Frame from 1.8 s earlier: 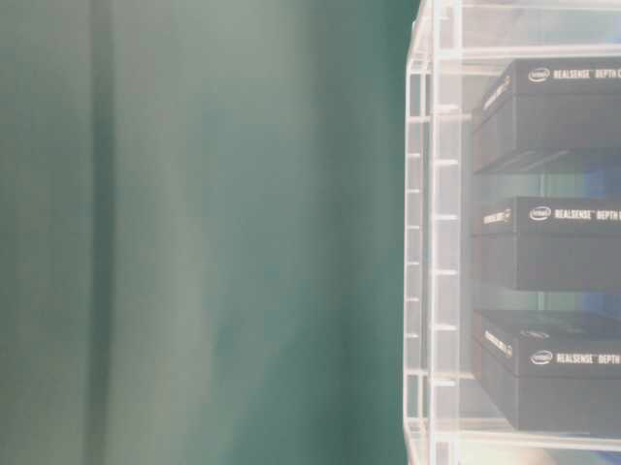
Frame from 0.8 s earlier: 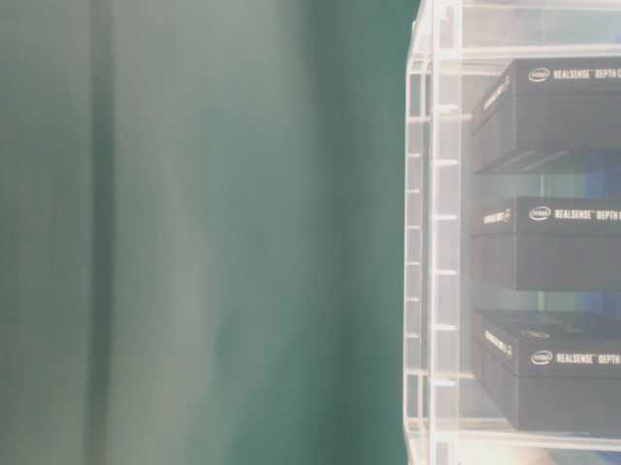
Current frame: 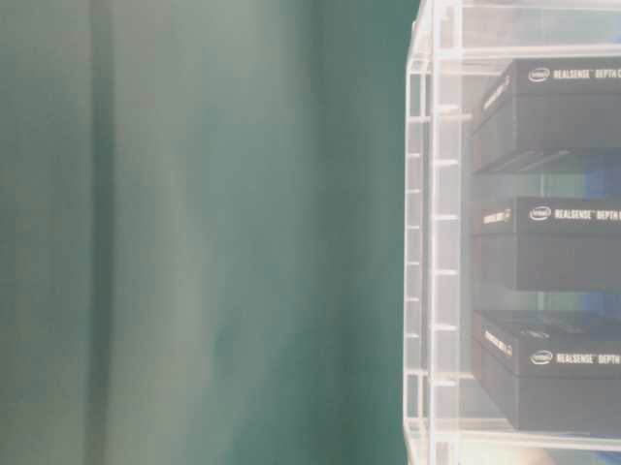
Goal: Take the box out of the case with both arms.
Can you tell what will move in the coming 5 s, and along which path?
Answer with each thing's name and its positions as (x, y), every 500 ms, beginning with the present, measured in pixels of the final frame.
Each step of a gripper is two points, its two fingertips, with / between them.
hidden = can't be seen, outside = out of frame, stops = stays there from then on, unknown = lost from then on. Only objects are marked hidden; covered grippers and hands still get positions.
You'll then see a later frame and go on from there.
right gripper: outside outside outside outside outside outside outside outside outside (323, 44)/(333, 17) (316, 146)/(328, 65)

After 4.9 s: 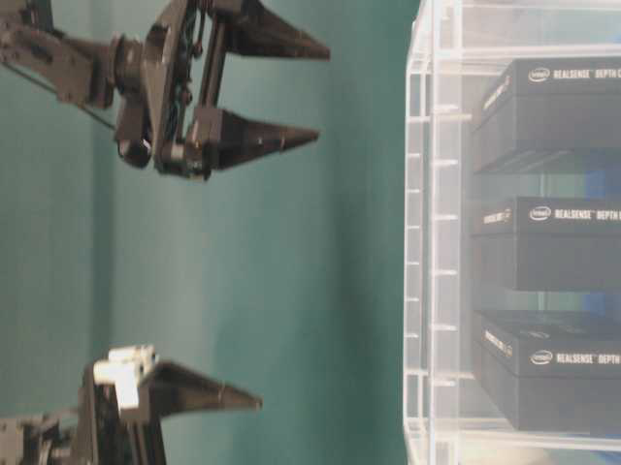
left gripper: (261, 403)/(271, 463) (270, 327)/(281, 409) (271, 305)/(283, 388) (272, 304)/(284, 387) (275, 305)/(286, 388) (283, 305)/(294, 389) (295, 306)/(306, 389) (330, 309)/(339, 393) (405, 318)/(412, 402) (463, 314)/(470, 400) (490, 310)/(500, 396)
right gripper: (318, 135)/(330, 53) (314, 169)/(327, 89) (317, 176)/(330, 96) (318, 176)/(332, 96) (318, 176)/(332, 96) (323, 175)/(336, 94) (331, 172)/(342, 91) (357, 169)/(366, 88) (416, 168)/(421, 84) (466, 176)/(472, 91) (490, 190)/(501, 107)

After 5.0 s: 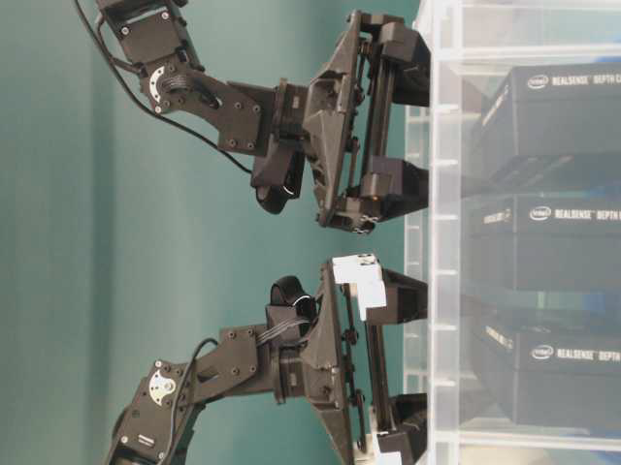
black RealSense box: (561, 126) (561, 127) (560, 126) (560, 122) (560, 122) (550, 98) (460, 98) (357, 104) (289, 109) (265, 106) (264, 103)
black RealSense box: (562, 367) (562, 366) (562, 367) (563, 369) (563, 369) (550, 377) (455, 370) (330, 367) (247, 373) (225, 376) (225, 375)
left gripper: (492, 310)/(502, 395) (491, 309)/(501, 395) (492, 312)/(501, 394) (494, 316)/(502, 392) (494, 316)/(502, 392) (476, 326)/(481, 403) (383, 319)/(389, 395) (266, 319)/(273, 396) (192, 327)/(200, 404) (172, 330)/(180, 407) (173, 328)/(180, 406)
right gripper: (492, 191)/(503, 108) (496, 192)/(507, 110) (497, 186)/(508, 107) (496, 174)/(505, 101) (496, 174)/(505, 101) (483, 157)/(488, 84) (392, 152)/(398, 79) (297, 153)/(305, 80) (232, 153)/(241, 81) (212, 149)/(221, 77) (212, 147)/(221, 74)

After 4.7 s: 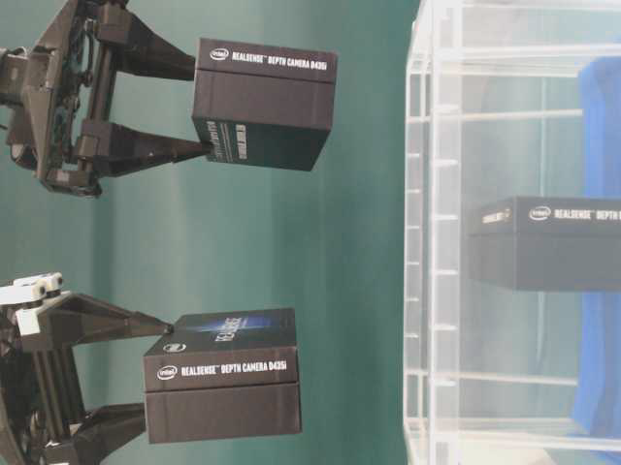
black RealSense box: (264, 104) (264, 102) (264, 102) (264, 102) (261, 95) (231, 68) (201, 42) (180, 23) (159, 4) stops
black RealSense box: (225, 375) (225, 375) (225, 376) (225, 376) (222, 379) (183, 400) (157, 423) (152, 442) (147, 461) stops
left gripper: (173, 328)/(180, 406) (173, 328)/(180, 406) (173, 329)/(180, 407) (173, 329)/(180, 407) (167, 330)/(173, 409) (124, 338)/(124, 434) (87, 370)/(84, 453) (70, 413)/(65, 458) (52, 457)/(47, 463) (49, 463)/(44, 463) (50, 463)/(45, 463)
right gripper: (212, 147)/(221, 75) (212, 146)/(221, 74) (212, 146)/(221, 74) (212, 146)/(221, 74) (209, 143)/(216, 68) (175, 122)/(178, 34) (133, 86)/(133, 11) (97, 47)/(97, 6) (60, 7)/(60, 1) (53, 0)/(53, 0) (55, 0)/(55, 0)

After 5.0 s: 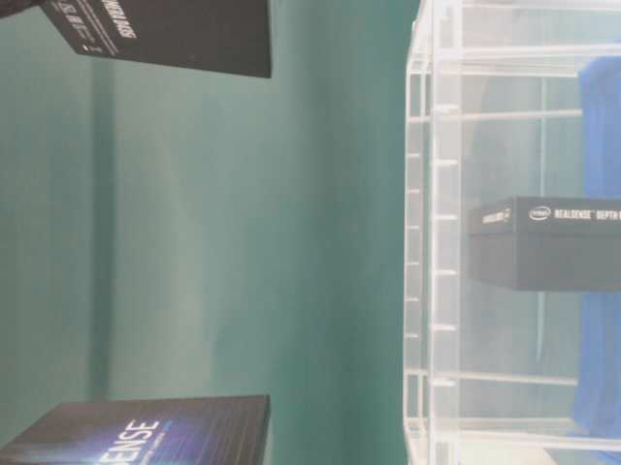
black RealSense box: (155, 0) (235, 0) (481, 0) (604, 0) (619, 0) (619, 0) hidden hidden hidden hidden hidden
black RealSense box: (146, 463) (230, 463) (484, 463) hidden hidden hidden hidden hidden hidden hidden hidden
left gripper: (49, 463)/(44, 463) (117, 463)/(112, 463) (379, 463)/(377, 463) (579, 463)/(579, 463) (617, 463)/(617, 463) (619, 463)/(619, 463) (618, 463)/(618, 463) (575, 463)/(579, 463) (386, 463)/(391, 463) (187, 463)/(192, 463) (146, 463)/(150, 463)
right gripper: (53, 0)/(53, 0) (145, 0)/(149, 0) (416, 14)/(421, 0) (591, 11)/(593, 0) (619, 23)/(619, 0) (619, 24)/(619, 0) (618, 24)/(618, 0) (578, 22)/(580, 0) (410, 30)/(413, 0) (228, 40)/(230, 0) (183, 44)/(185, 0)

